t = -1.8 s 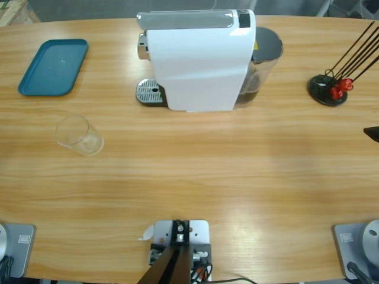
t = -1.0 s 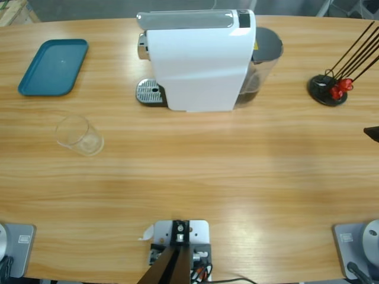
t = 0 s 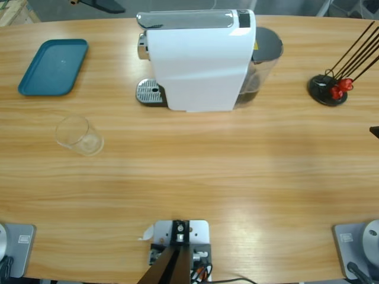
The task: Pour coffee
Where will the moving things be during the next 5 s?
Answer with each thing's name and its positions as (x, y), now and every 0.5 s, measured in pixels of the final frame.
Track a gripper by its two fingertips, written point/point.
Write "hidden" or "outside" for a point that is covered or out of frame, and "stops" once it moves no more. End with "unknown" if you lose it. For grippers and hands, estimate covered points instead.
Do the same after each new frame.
robot's left gripper: (108, 0)/outside (112, 13)/outside (123, 17)/(131, 5) (121, 9)/(126, 3) (123, 6)/(123, 5) (123, 6)/(123, 6) outside (110, 10)/outside (114, 7)/outside (124, 4)/(124, 4) (126, 7)/(126, 7)

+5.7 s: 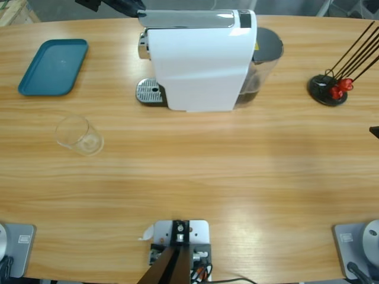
silver coffee machine lever: (187, 19) (208, 14) (230, 9) stops
red coffee capsule: (346, 85) (346, 85) (346, 85) (346, 85) (346, 85) (346, 85) (345, 84) (347, 82) (350, 77) (366, 60) hidden
robot's left gripper: outside outside outside outside/(24, 33) outside outside outside outside outside outside/(1, 87) outside/(2, 89)
robot's right gripper: outside outside outside outside (357, 88)/outside (344, 92)/(367, 94) (346, 91)/(359, 93) (353, 93)/(353, 93) (355, 91)/(355, 91) outside outside

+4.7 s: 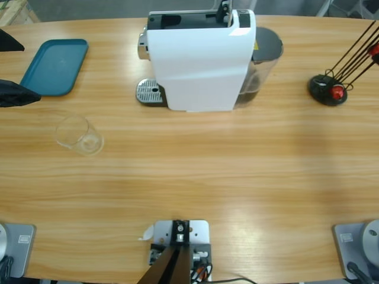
red coffee capsule: (375, 50) hidden hidden (173, 14) (144, 13) (151, 13) (154, 15) (155, 16) (156, 15) (160, 15) (166, 15)
robot's left gripper: outside/(2, 89) outside/(5, 88) (6, 42)/(16, 93) (2, 61)/(11, 113) (5, 79)/(14, 131) (6, 83)/(16, 135) (7, 84)/(17, 135) (10, 86)/(20, 137) (10, 87)/(20, 138) stops
robot's right gripper: outside outside (345, 24)/(345, 24) (214, 4)/(214, 4) (167, 9)/(167, 9) (174, 12)/(174, 12) (178, 12)/(178, 12) (178, 7)/(178, 7) (179, 10)/(179, 10) (182, 13)/(182, 13) (177, 29)/outside

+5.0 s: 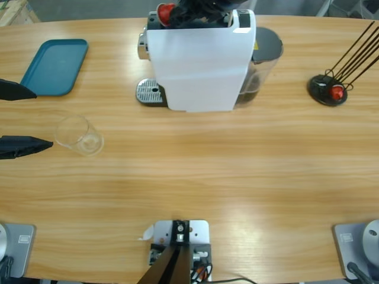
silver coffee machine lever: (230, 9) (230, 9) (230, 9) (230, 9) (230, 9) (230, 9) (229, 9) (224, 9) (215, 8) (205, 10) (188, 18)
robot's left gripper: (11, 89)/(21, 140) (12, 89)/(22, 139) (11, 83)/(22, 132) outside outside outside stops
robot's right gripper: (177, 29)/outside (178, 27)/outside (173, 13)/outside (243, 43)/(243, 43) outside outside outside outside outside outside (156, 8)/(156, 8)

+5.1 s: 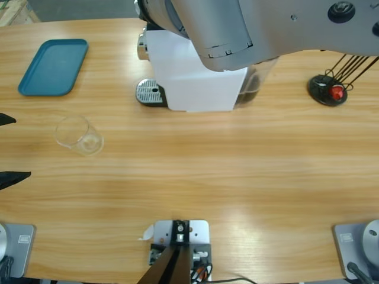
robot's left gripper: outside outside outside outside/(6, 155) outside (27, 124)/(43, 158) (47, 119)/(66, 147) (56, 117)/(75, 143) (33, 112)/(55, 140) (43, 117)/(65, 143) (50, 116)/(72, 141)
robot's right gripper: (156, 9)/(156, 9) (159, 21)/(159, 21) (130, 23)/(183, 27) outside (321, 39)/(367, 23) (312, 67)/(353, 48) (298, 54)/(338, 39) (295, 52)/(335, 37) stops

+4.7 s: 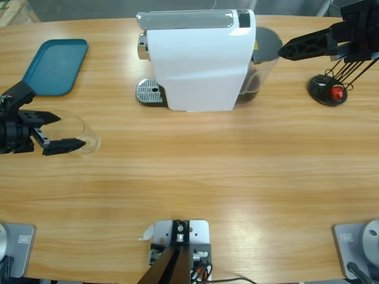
clear glass cup: (75, 135) (75, 135) (75, 131) (79, 115) (104, 79) (111, 75) (120, 76) (128, 77) (137, 78) (142, 79) (142, 78)
robot's left gripper: (48, 116)/(69, 141) (51, 116)/(72, 141) (60, 125)/(69, 136) (55, 91)/(65, 104) (94, 63)/(101, 79) (99, 49)/(103, 65) (112, 60)/(113, 75) (120, 58)/(122, 73) (129, 56)/(131, 72) (135, 59)/(136, 75) (134, 57)/(136, 75)
robot's right gripper: (294, 53)/(333, 38) (294, 51)/(333, 37) (293, 54)/(332, 40) (294, 55)/(333, 41) (304, 46)/(344, 35) (301, 44)/(340, 33) (296, 48)/(335, 36) (290, 48)/(328, 37) (289, 48)/(326, 37) (289, 54)/(325, 42) (289, 54)/(325, 42)

